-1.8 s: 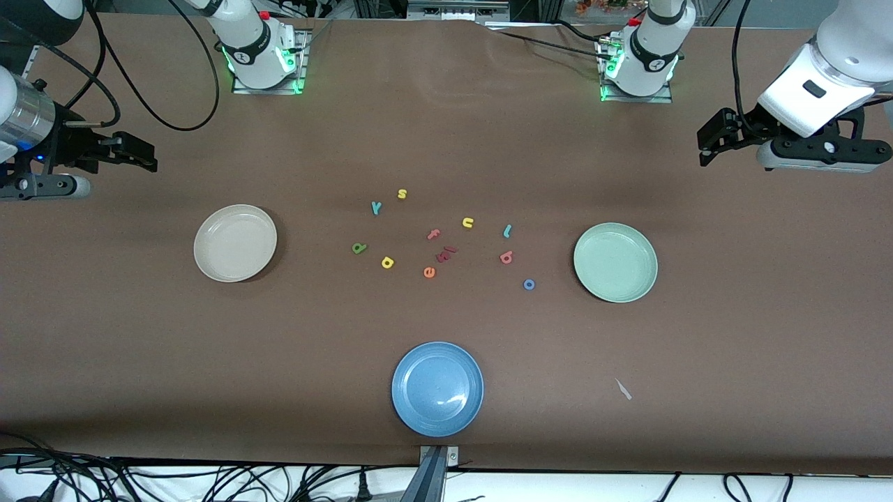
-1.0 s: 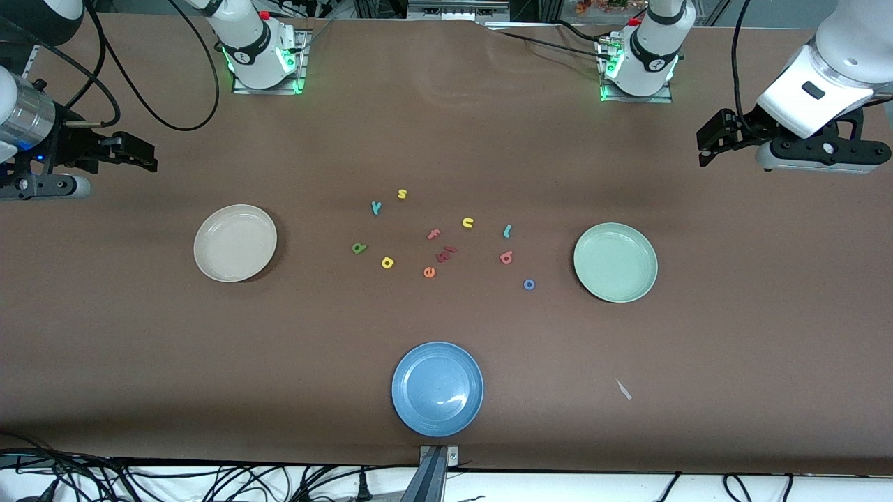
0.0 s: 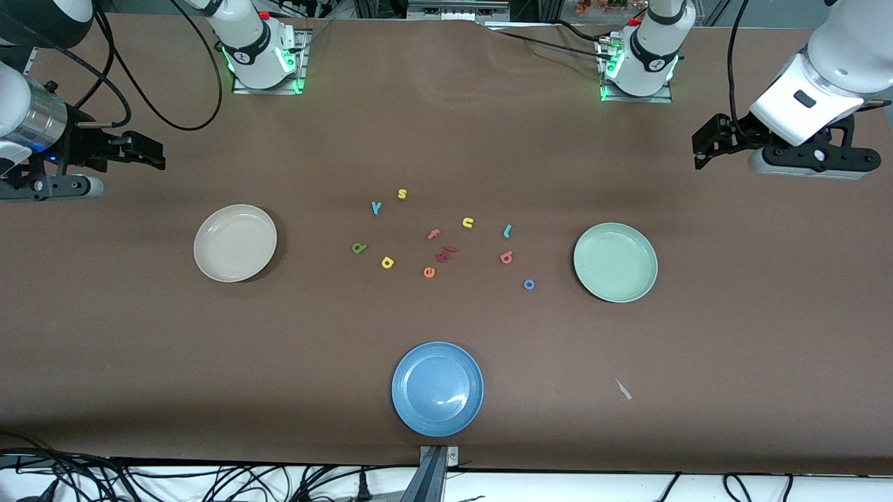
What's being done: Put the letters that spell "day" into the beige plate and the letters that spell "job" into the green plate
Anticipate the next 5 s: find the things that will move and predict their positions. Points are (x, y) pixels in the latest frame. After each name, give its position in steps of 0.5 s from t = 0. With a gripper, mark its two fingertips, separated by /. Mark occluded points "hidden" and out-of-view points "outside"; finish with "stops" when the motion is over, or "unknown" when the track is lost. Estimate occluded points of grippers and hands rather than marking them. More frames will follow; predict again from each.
robot's left gripper: (698, 163)/(755, 167) (684, 164)/(741, 169) (678, 171)/(734, 173) (595, 217)/(644, 219) (538, 257)/(580, 258) (526, 269)/(554, 267) (517, 274)/(540, 273) (514, 280)/(537, 280) (522, 285)/(532, 285) (522, 288)/(532, 288) (572, 275)/(583, 276)
robot's right gripper: (109, 167)/(162, 165) (119, 167)/(172, 163) (153, 166)/(203, 159) (197, 167)/(247, 164) (279, 180)/(324, 180) (321, 192)/(359, 191) (348, 194)/(384, 192) (357, 204)/(391, 203) (353, 207)/(387, 206) stops

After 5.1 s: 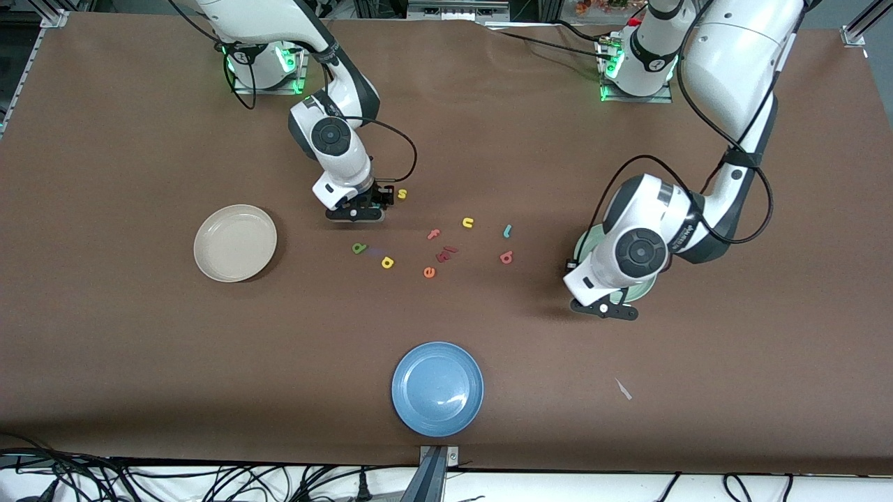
robot's left gripper: (583, 272)/(593, 274) (595, 271)/(604, 273) (582, 270)/(608, 275) (519, 249)/(558, 251) (486, 249)/(521, 251) (493, 255)/(516, 256) (499, 258)/(509, 258) (533, 266)/(545, 267) (595, 259)/(606, 261) (601, 239)/(612, 242) (591, 235)/(624, 244)
robot's right gripper: (359, 207)/(384, 207) (365, 206)/(385, 206) (370, 207)/(379, 207) (369, 208)/(379, 208) (339, 223)/(349, 224) (266, 241)/(277, 242) (235, 246)/(256, 247) (264, 242)/(301, 249) (314, 244)/(347, 259) (329, 245)/(360, 264) (336, 244)/(361, 269)

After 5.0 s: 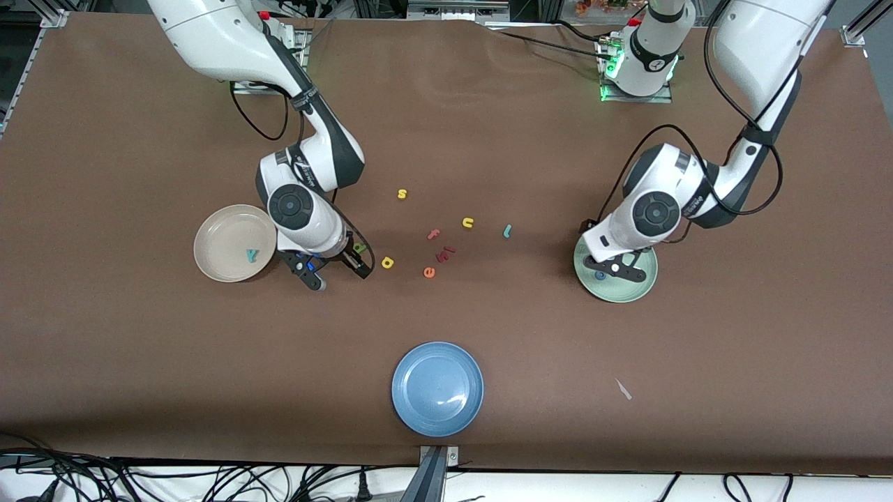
green letter: (359, 248) hidden hidden hidden hidden hidden hidden hidden (264, 251) hidden (264, 252)
robot's left gripper: (588, 234)/(623, 243) (536, 214)/(573, 223) (495, 217)/(520, 225) (495, 227)/(515, 235) (500, 228)/(505, 230) (506, 234)/(509, 235) (562, 250)/(565, 251) (613, 265)/(616, 266) (622, 265)/(625, 266) (622, 268)/(643, 277) (628, 258)/(670, 274)
robot's right gripper: (338, 245)/(363, 270) (347, 239)/(369, 265) (348, 239)/(367, 262) (354, 241)/(367, 256) (359, 245)/(365, 252) (355, 246)/(363, 252) (314, 242)/(324, 246) (266, 235)/(276, 238) (240, 240)/(259, 242) (262, 247)/(300, 247) (310, 255)/(347, 256)

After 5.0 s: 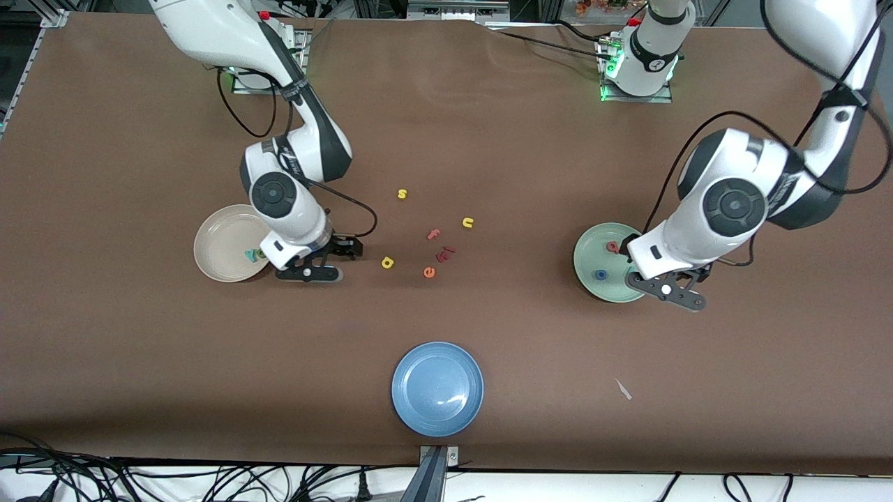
yellow letter: (388, 262) (388, 262) (388, 262) (388, 262) (388, 262) (388, 262) (388, 262) (388, 262) (388, 262) (341, 261) (313, 261)
robot's left gripper: (630, 257)/(673, 273) (640, 249)/(689, 265) (671, 227)/(727, 239) (702, 187)/(757, 193) (713, 175)/(765, 178) (695, 179)/(746, 183) (698, 180)/(750, 184) (705, 181)/(758, 185) stops
robot's right gripper: (313, 256)/(351, 256) (342, 259)/(379, 260) (364, 255)/(400, 255) (366, 255)/(401, 254) (370, 260)/(402, 259) (377, 260)/(398, 260) (378, 261)/(397, 261) (382, 261)/(394, 262) (383, 261)/(395, 261) (351, 261)/(363, 262) (273, 253)/(287, 253)

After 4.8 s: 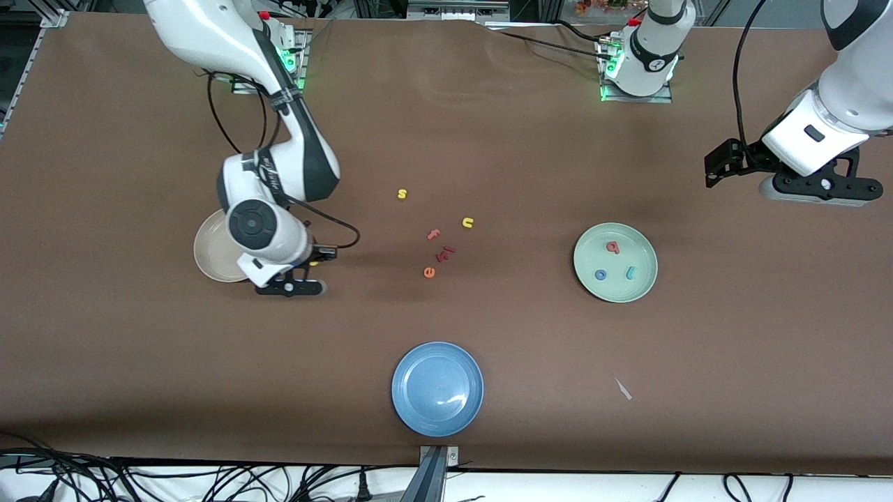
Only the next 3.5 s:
yellow letter: (313, 261) hidden (260, 250) stops
robot's right gripper: (305, 257)/(318, 257) (239, 247)/(252, 247) (224, 244)/(254, 245) (214, 235)/(256, 235) (210, 212)/(256, 206) (155, 175)/(207, 168) (118, 157)/(172, 150) (98, 161)/(153, 157)

